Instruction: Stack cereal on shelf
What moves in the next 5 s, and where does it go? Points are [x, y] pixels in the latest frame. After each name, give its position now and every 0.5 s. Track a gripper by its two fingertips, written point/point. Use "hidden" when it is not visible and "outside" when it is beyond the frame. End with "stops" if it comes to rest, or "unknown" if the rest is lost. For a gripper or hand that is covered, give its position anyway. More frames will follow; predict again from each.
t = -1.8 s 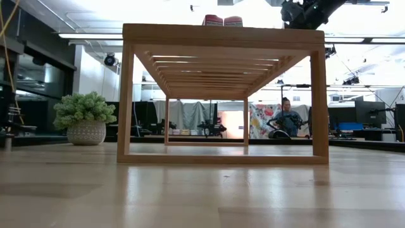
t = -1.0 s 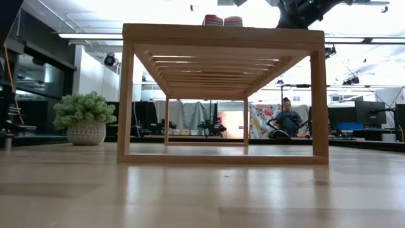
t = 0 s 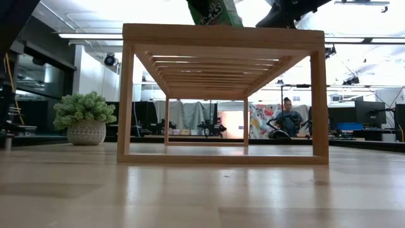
green Apple Jacks cereal box: [218, 17] [221, 18] [224, 20] stops
robot's left gripper: [214, 17]/[205, 16] [216, 19]/[204, 18] [224, 16]/[212, 17] outside outside outside [210, 36]/[210, 36] [209, 43]/[209, 43] [188, 30]/[188, 30] outside outside
robot's right gripper: [256, 33]/[256, 33] [256, 33]/[256, 33] [256, 33]/[256, 33] [256, 33]/[256, 33] [259, 29]/[259, 29] [256, 45]/[256, 45] [247, 58]/[247, 58] [239, 52]/[239, 52] [252, 37]/[252, 37] [299, 1]/[297, 8] outside

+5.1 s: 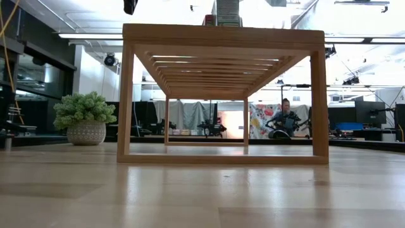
green Apple Jacks cereal box: hidden hidden hidden hidden hidden [312, 3] [270, 14] [258, 20] [257, 21] stops
robot's left gripper: outside outside outside [165, 9]/[165, 9] [164, 8]/[164, 8] outside outside outside outside outside outside
robot's right gripper: outside outside outside outside outside outside [262, 6]/[263, 12] [256, 13]/[262, 19] [249, 25]/[257, 30] [241, 23]/[258, 32] [252, 4]/[267, 16]

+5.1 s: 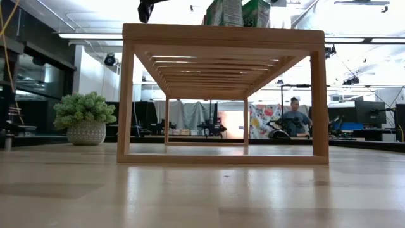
robot's left gripper: outside [197, 0]/[197, 0] [209, 22]/[209, 22] [208, 34]/[208, 34] outside outside outside outside outside outside outside
robot's right gripper: [258, 0]/[271, 12] [279, 36]/[280, 37] [269, 52]/[269, 52] [269, 47]/[269, 47] [284, 36]/[284, 36] [286, 30]/[286, 30] stops

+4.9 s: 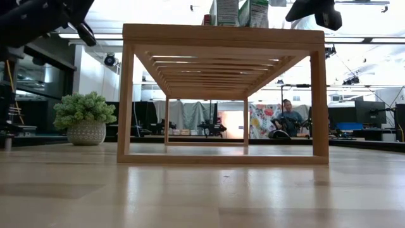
robot's left gripper: outside outside [109, 26]/[109, 26] [114, 65]/[114, 65] [109, 48]/[109, 48] [104, 30]/[104, 30] [97, 24]/[97, 24] [105, 55]/[105, 55] stops
robot's right gripper: [286, 30]/[286, 30] [287, 29]/[287, 29] [287, 28]/[287, 28] [288, 28]/[288, 28] [288, 28]/[288, 28] [288, 27]/[288, 27] [289, 27]/[289, 27] [287, 27]/[287, 27] [281, 20]/[281, 20] stops

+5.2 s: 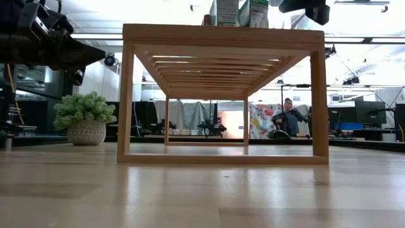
robot's right gripper: [278, 20]/[278, 20] [302, 5]/[302, 5] [306, 35]/[306, 35] [322, 30]/[322, 30] [322, 63]/[322, 63] stops

